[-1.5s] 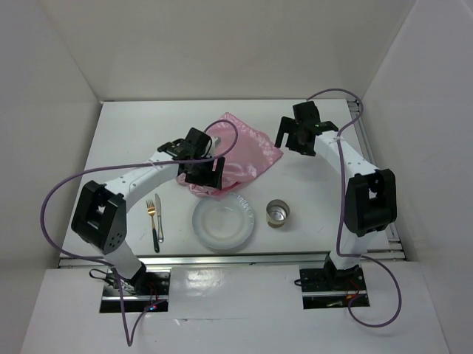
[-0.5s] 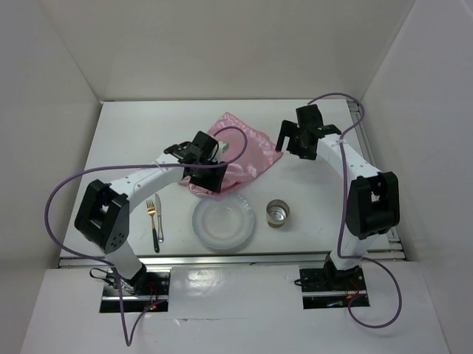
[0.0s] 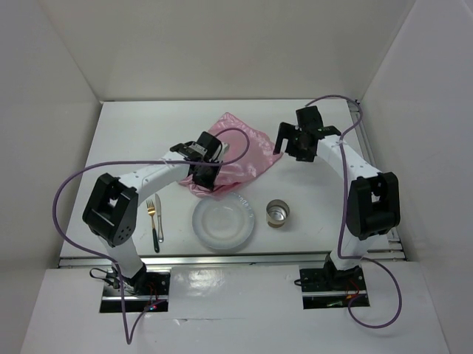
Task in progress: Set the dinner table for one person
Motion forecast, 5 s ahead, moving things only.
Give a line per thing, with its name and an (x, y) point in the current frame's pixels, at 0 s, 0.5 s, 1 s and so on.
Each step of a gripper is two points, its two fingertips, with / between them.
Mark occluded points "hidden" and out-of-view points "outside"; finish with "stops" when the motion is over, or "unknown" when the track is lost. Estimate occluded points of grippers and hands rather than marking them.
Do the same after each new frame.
pink satin cloth: (233, 156) (221, 152) (210, 149) (211, 151) (210, 148) (211, 99) (205, 114) (204, 134) (210, 98) (210, 117) (211, 122)
robot's left gripper: (212, 189)/(212, 189) (212, 143)/(212, 143) (169, 119)/(169, 119) (168, 120)/(168, 120) (166, 117)/(166, 117) (153, 79)/(153, 79) (123, 95)/(123, 95) (126, 99)/(126, 99) (116, 70)/(116, 70) (106, 81)/(106, 81) (118, 76)/(118, 76)
robot's right gripper: (275, 153)/(297, 159) (257, 167)/(277, 169) (211, 199)/(229, 189) (211, 198)/(219, 191) (220, 185)/(220, 185) (271, 67)/(271, 67) (288, 97)/(288, 97) (290, 103)/(290, 103) (299, 56)/(299, 56) (312, 68)/(312, 68) (299, 74)/(299, 74)

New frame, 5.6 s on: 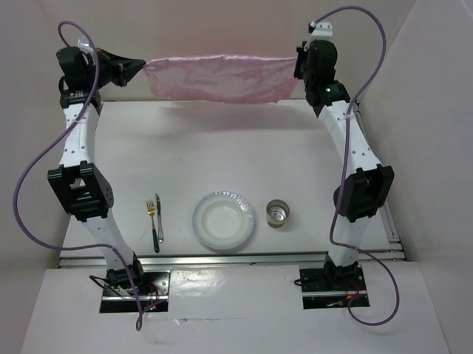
pink satin cloth: (223, 79) (229, 134) (229, 135) (229, 135) (229, 135) (229, 134) (230, 133) (230, 133) (230, 133) (229, 133) (225, 127)
robot's left gripper: (144, 63)/(144, 63) (141, 157)/(145, 137) (152, 151)/(158, 145) (156, 174)/(169, 164) (162, 169)/(165, 167) (163, 163)/(163, 163) (161, 164)/(166, 160) (159, 170)/(167, 162) (158, 170)/(167, 162) (162, 165)/(162, 165) (149, 119)/(149, 119)
robot's right gripper: (301, 61)/(301, 61) (285, 133)/(309, 134) (297, 141)/(308, 145) (289, 171)/(299, 183) (287, 168)/(293, 179) (289, 164)/(289, 164) (290, 156)/(290, 156) (289, 158)/(289, 158) (289, 158)/(289, 158) (289, 160)/(289, 160) (292, 127)/(292, 127)

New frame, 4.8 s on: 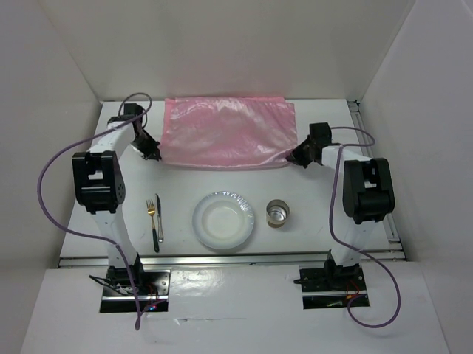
pink satin cloth: (228, 133) (220, 119) (227, 122) (227, 114) (227, 124) (230, 128) (231, 119) (229, 122) (230, 113) (232, 129) (234, 145)
robot's left gripper: (158, 158)/(158, 158) (122, 81)/(122, 81) (122, 84)/(122, 84) (140, 78)/(140, 78) (149, 119)/(149, 119) (144, 126)/(144, 126) (122, 82)/(122, 82) (139, 76)/(139, 76) (146, 81)/(146, 81) (148, 168)/(158, 154) (158, 162)/(168, 153)
robot's right gripper: (288, 158)/(288, 158) (308, 79)/(308, 79) (322, 55)/(322, 55) (307, 58)/(307, 58) (306, 96)/(306, 96) (313, 107)/(313, 107) (337, 65)/(337, 65) (314, 61)/(314, 61) (312, 63)/(312, 63) (298, 150)/(309, 160) (302, 154)/(302, 154)

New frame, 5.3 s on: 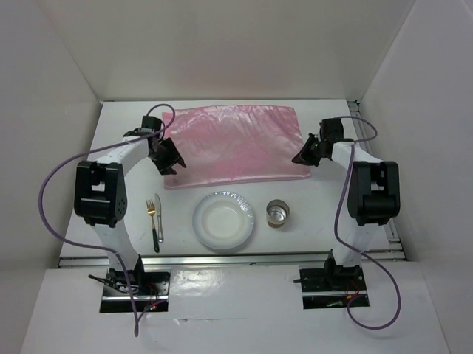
pink satin cloth: (234, 145) (232, 146) (230, 151) (227, 157) stops
metal cup: (277, 213) (277, 213) (277, 213) (277, 213) (277, 213) (277, 213) (277, 213) (282, 180) (278, 140) (278, 123) (280, 122)
robot's left gripper: (175, 173)/(184, 166) (174, 177)/(183, 171) (167, 177)/(176, 171) (161, 188)/(170, 182) (154, 175)/(165, 168) (153, 160)/(166, 153) (151, 150)/(164, 143) (151, 144)/(164, 137) (150, 161)/(163, 154) (149, 172)/(162, 166) (148, 172)/(161, 166)
robot's right gripper: (293, 160)/(293, 160) (283, 176)/(283, 176) (277, 184)/(277, 184) (279, 195)/(279, 195) (289, 176)/(291, 177) (286, 188)/(305, 197) (283, 212)/(293, 218) (291, 184)/(291, 184) (279, 123)/(280, 123) (286, 126)/(287, 126) (279, 123)/(296, 132)

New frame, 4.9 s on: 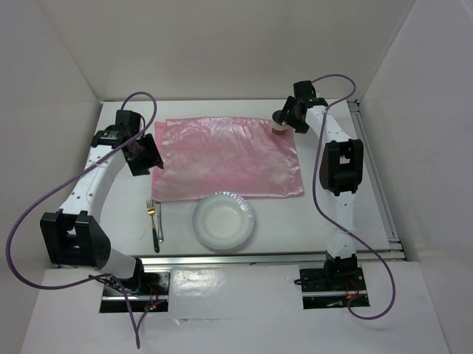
white plate: (223, 221) (223, 221) (223, 221) (223, 221) (222, 220) (222, 214) (224, 182) (224, 148) stops
robot's left gripper: (149, 172)/(162, 166) (146, 169)/(160, 163) (151, 158)/(164, 153) (153, 158)/(166, 153) (154, 160)/(166, 155) (154, 160)/(166, 155) (146, 166)/(158, 159) (140, 183)/(152, 175) (138, 185)/(151, 177) (136, 187)/(150, 178) (138, 213)/(151, 205)
robot's right gripper: (281, 124)/(296, 131) (284, 121)/(305, 130) (247, 217)/(268, 216) (239, 219)/(256, 221) (236, 217)/(247, 219) (239, 211)/(242, 212) (246, 156)/(249, 157) (239, 149)/(242, 151) (237, 149)/(239, 151) (230, 147)/(243, 155) (232, 152)/(251, 159)

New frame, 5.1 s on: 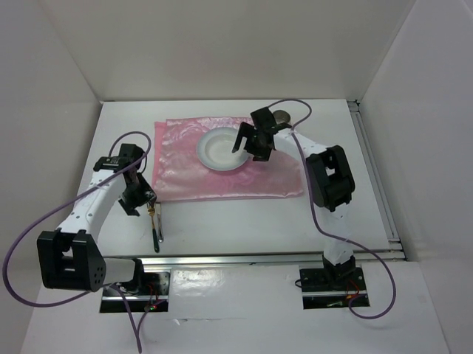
gold fork with dark handle: (153, 225) (153, 225) (152, 226) (147, 220) (134, 198) (161, 169) (183, 159) (186, 161) stops
robot's left gripper: (138, 214)/(151, 206) (147, 233)/(155, 226) (149, 237)/(156, 230) (152, 238)/(154, 236) (137, 211)/(139, 208) (166, 167)/(169, 167) (182, 168)/(185, 167) (179, 168)/(187, 167) (155, 130)/(165, 127) (125, 133)/(135, 127) (117, 133)/(127, 127)
robot's right gripper: (233, 152)/(253, 159) (238, 144)/(259, 151) (239, 146)/(260, 153) (239, 146)/(260, 153) (239, 146)/(260, 153) (248, 153)/(269, 159) (267, 164)/(290, 169) (269, 165)/(292, 170) (217, 198)/(238, 192) (165, 222)/(179, 210) (159, 223)/(166, 216)

